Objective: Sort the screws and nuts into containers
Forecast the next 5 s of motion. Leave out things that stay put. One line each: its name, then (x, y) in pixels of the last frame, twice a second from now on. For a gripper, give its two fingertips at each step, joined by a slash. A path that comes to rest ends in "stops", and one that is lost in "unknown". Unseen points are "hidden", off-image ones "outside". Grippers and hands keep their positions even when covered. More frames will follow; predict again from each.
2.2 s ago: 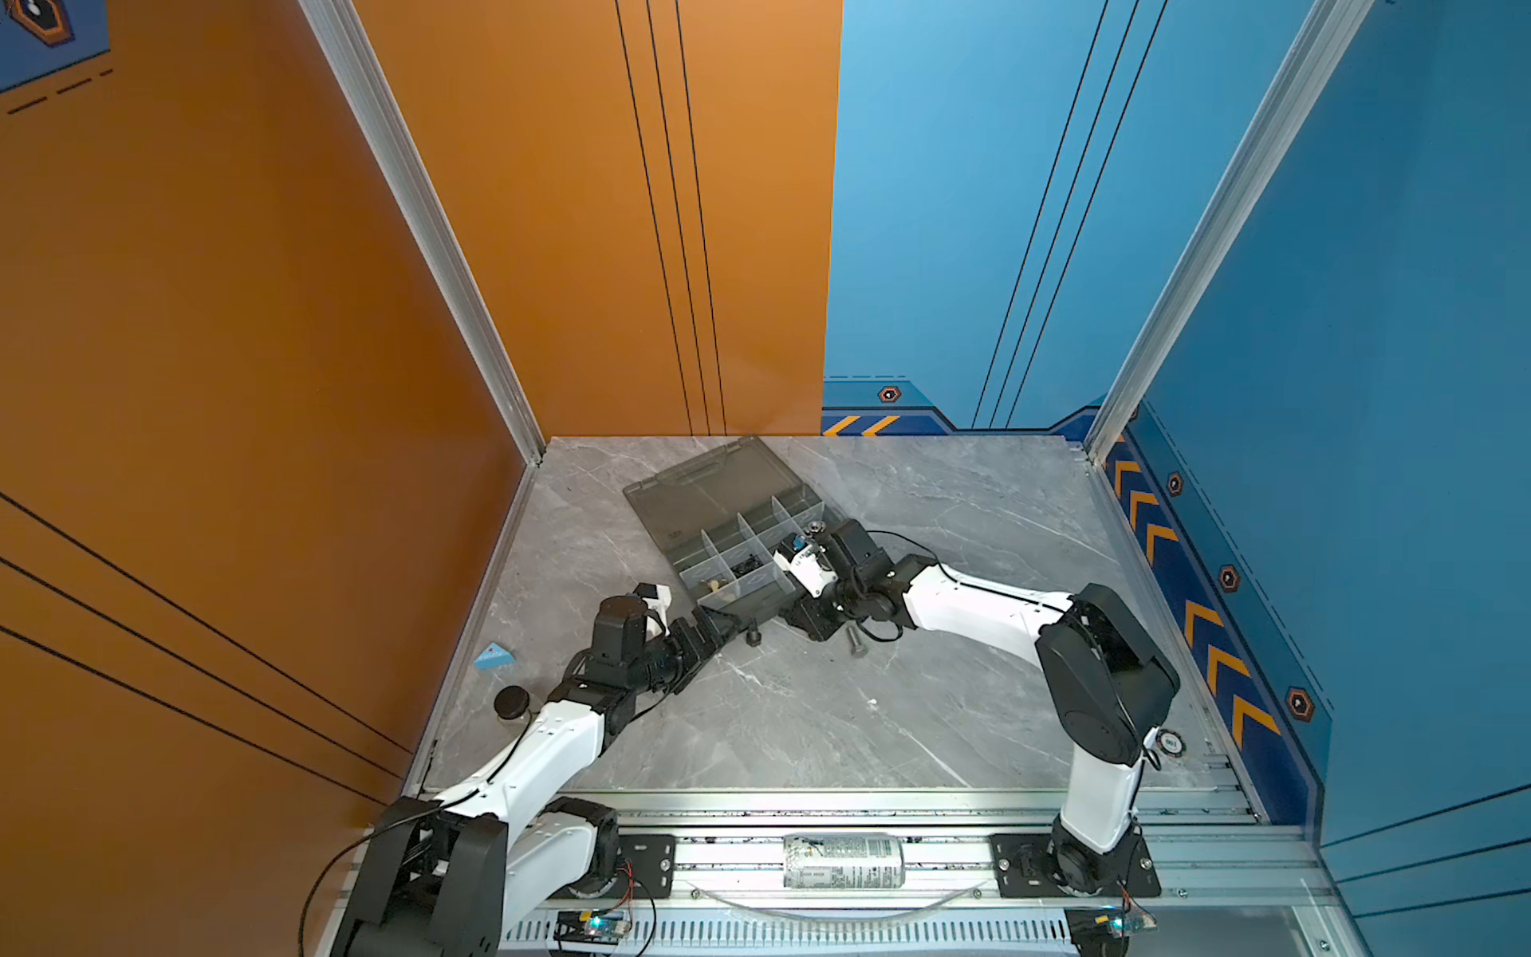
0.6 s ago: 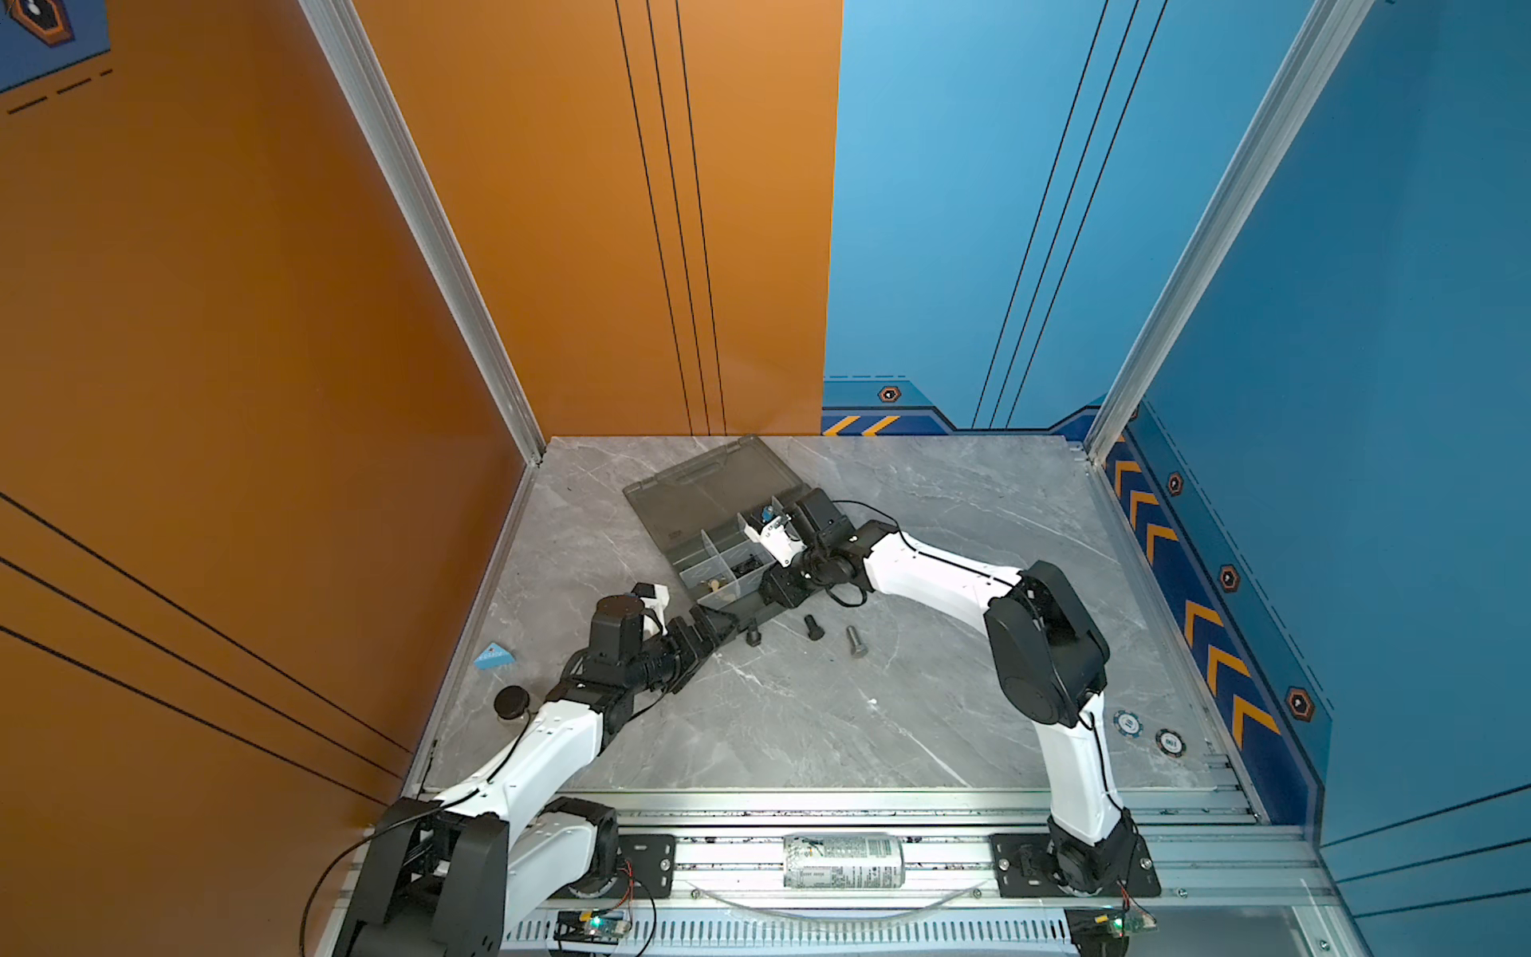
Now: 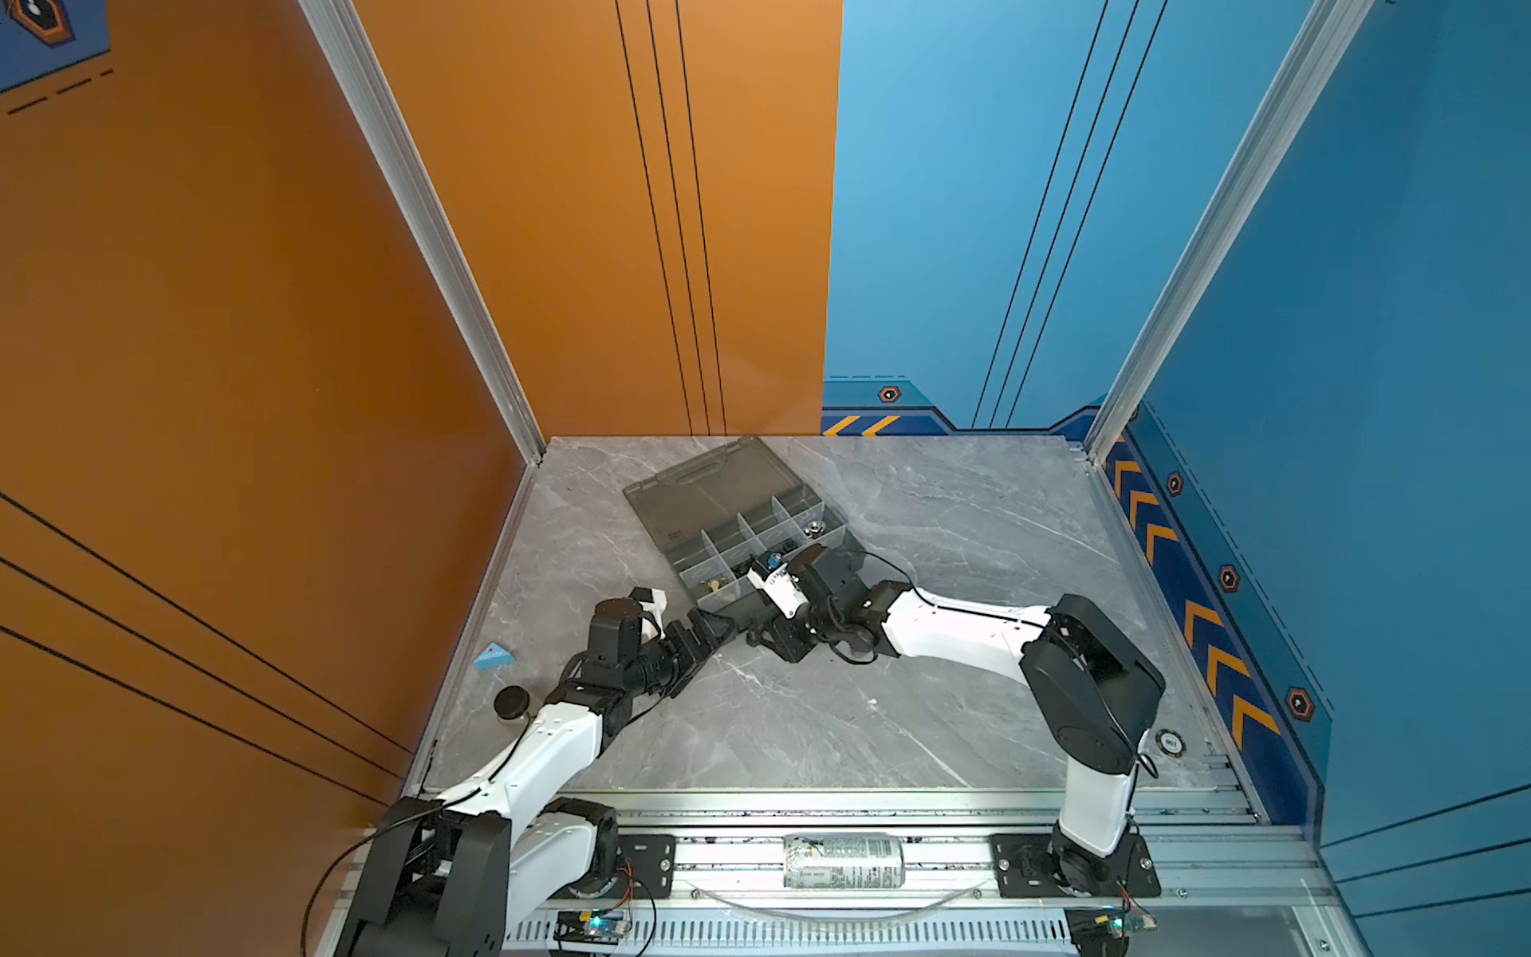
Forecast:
short black bolt: (754, 636) hidden hidden hidden hidden hidden hidden hidden hidden (744, 567) (744, 567)
robot's right gripper: (759, 637)/(774, 624) (748, 630)/(764, 620) (744, 636)/(760, 627) (742, 638)/(755, 630) (744, 635)/(755, 629) (754, 635)/(760, 633) (769, 633)/(774, 630) (742, 573)/(747, 570) (746, 594)/(753, 591) (746, 594)/(762, 586) (780, 586)/(802, 576)

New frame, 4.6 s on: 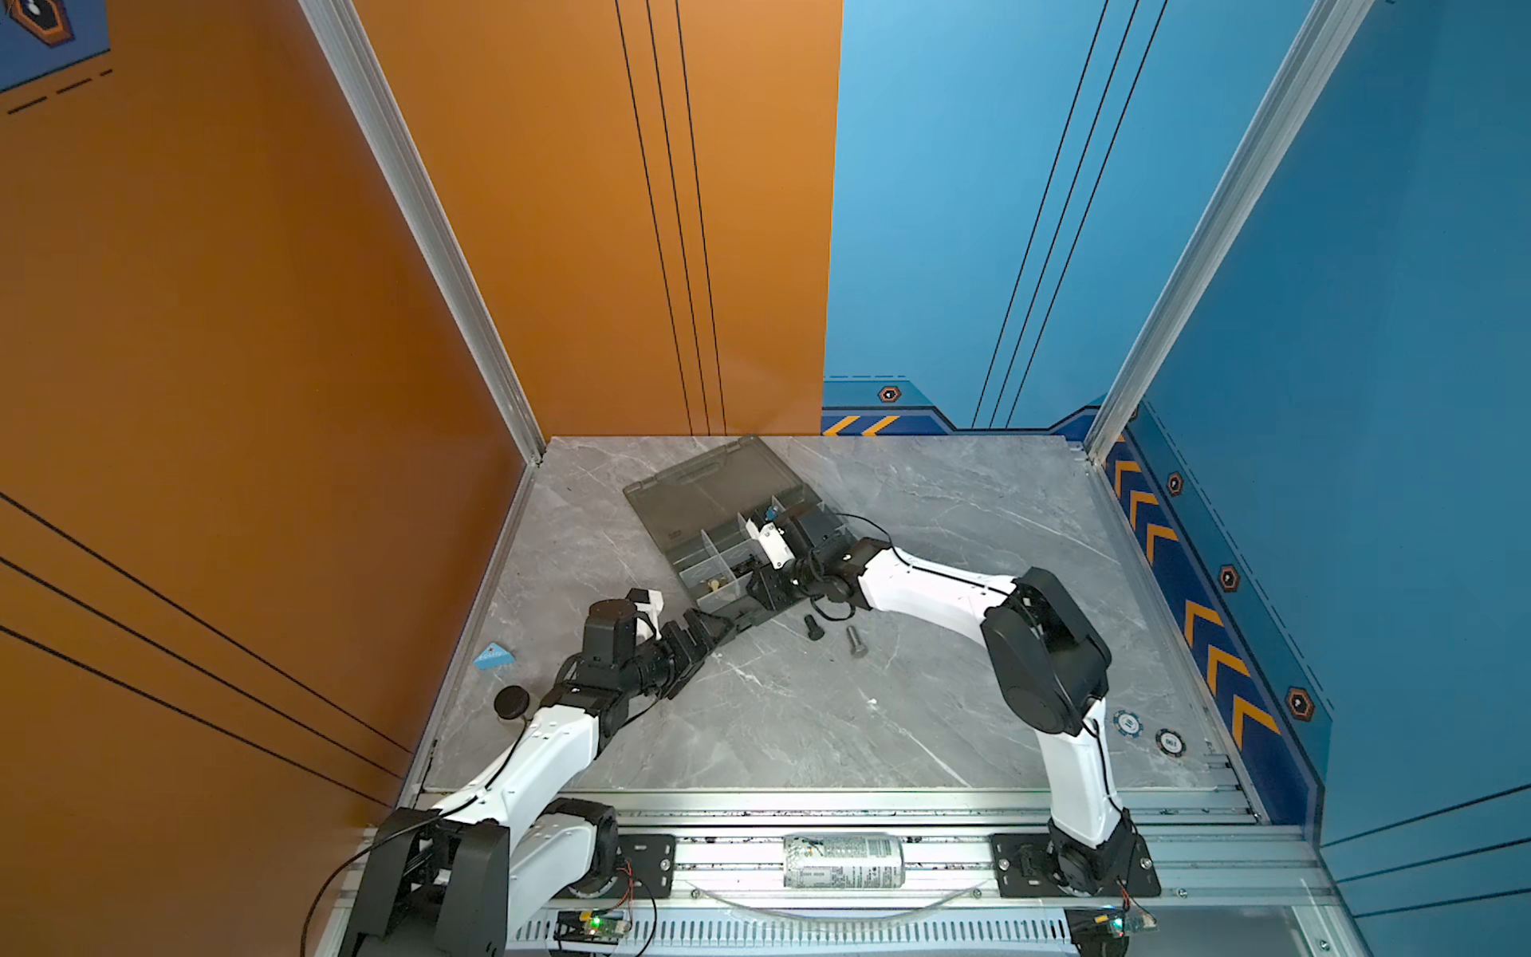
robot's right gripper: (749, 590)/(766, 582) (791, 599)/(814, 589) (805, 616)/(830, 608) (806, 635)/(828, 626) (805, 636)/(823, 629) (809, 634)/(821, 629) (815, 635)/(826, 630) (780, 590)/(790, 584) (764, 583)/(774, 577) (761, 594)/(775, 586) (768, 589)/(787, 578)

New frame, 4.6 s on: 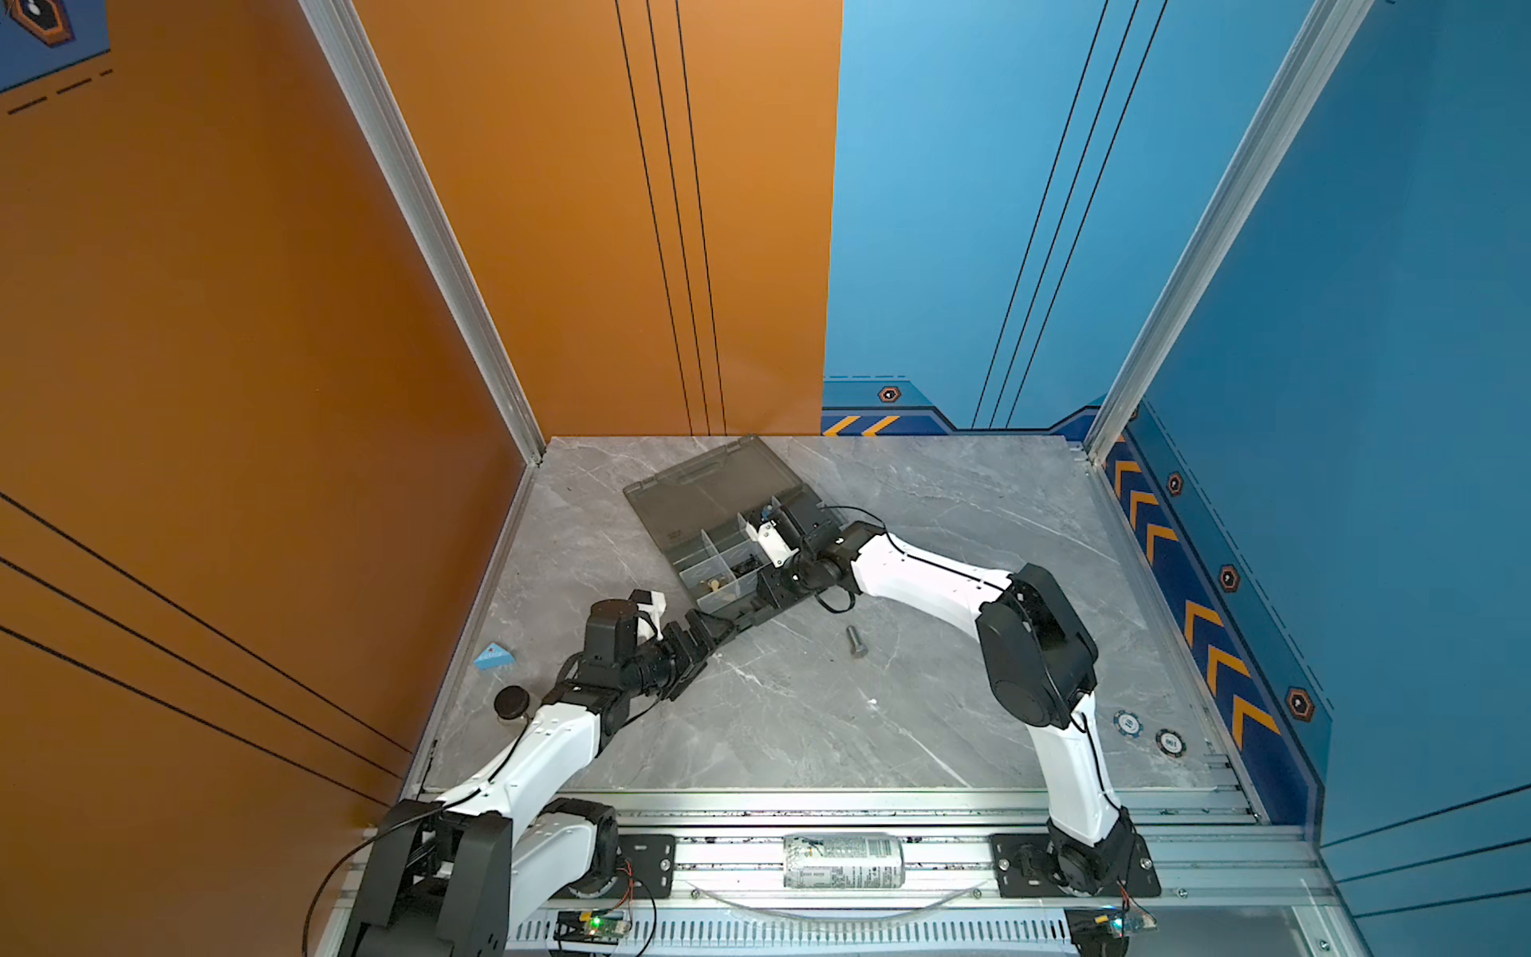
robot's right gripper: (759, 593)/(775, 584) (775, 587)/(797, 575) (830, 622)/(858, 611) (847, 638)/(876, 629) (850, 645)/(877, 637) (851, 651)/(873, 644) (854, 653)/(869, 649) (855, 652)/(867, 649) (856, 611)/(868, 608) (821, 561)/(832, 559) (815, 568)/(825, 566)

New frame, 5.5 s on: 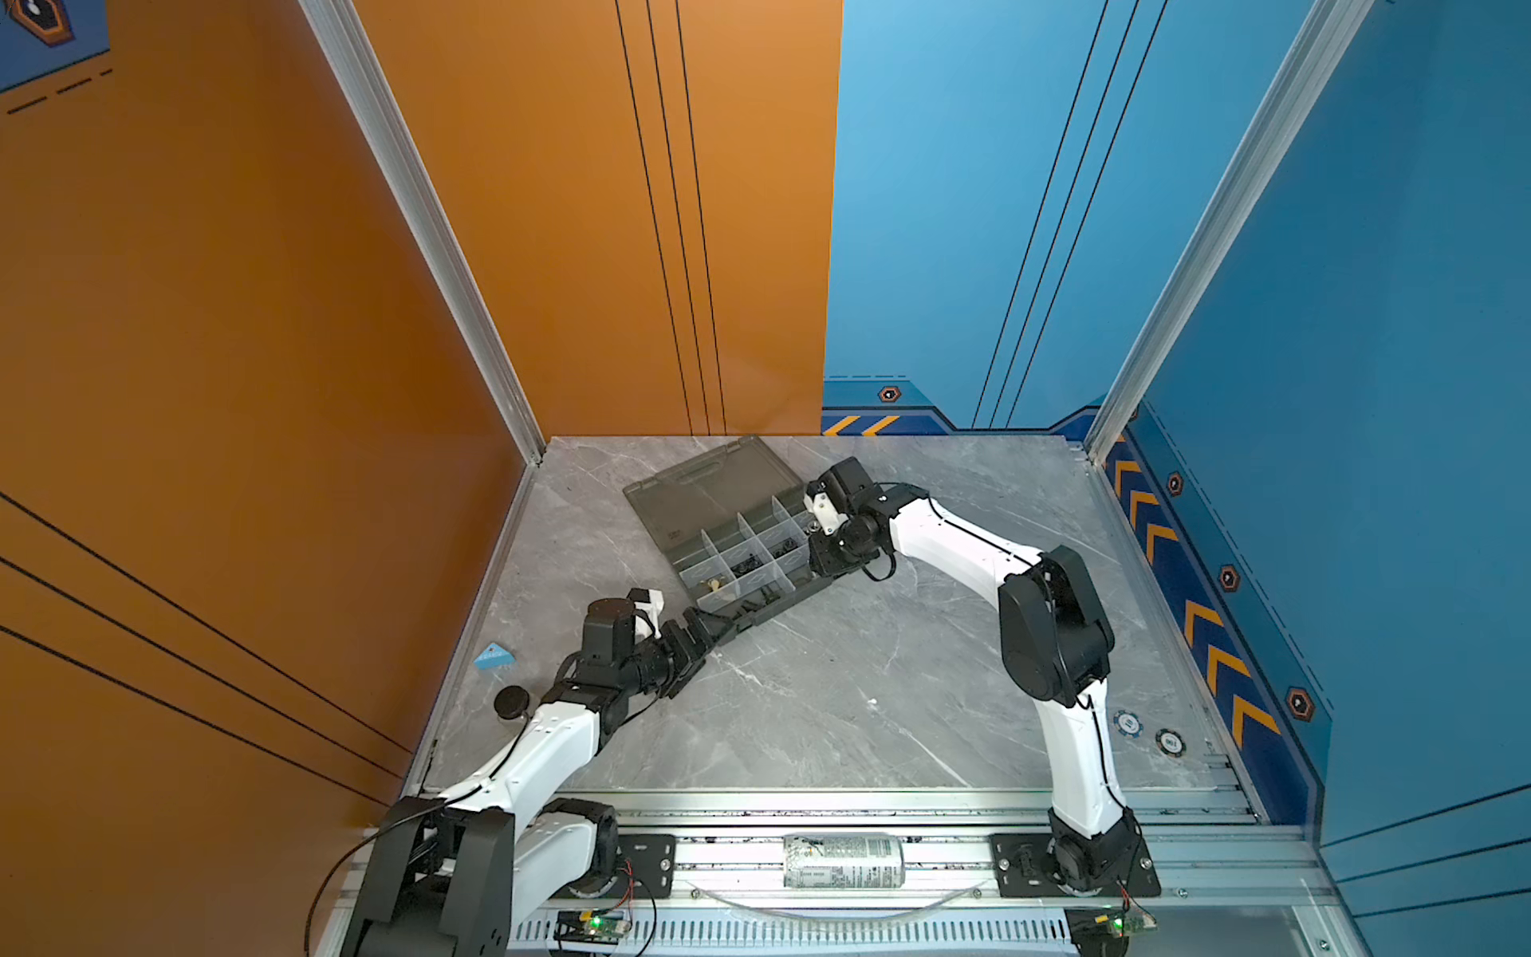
robot's left gripper: (705, 658)/(731, 623) (702, 659)/(730, 624) (700, 642)/(730, 610) (682, 621)/(719, 593) (643, 604)/(693, 586) (621, 589)/(677, 576) (596, 587)/(654, 575) stops
robot's right gripper: (812, 567)/(830, 561) (825, 566)/(846, 558) (891, 567)/(915, 558) (970, 570)/(997, 566) (1016, 568)/(1045, 571) (1019, 572)/(1048, 577) (996, 564)/(1025, 567) (1002, 573)/(1046, 579) stops

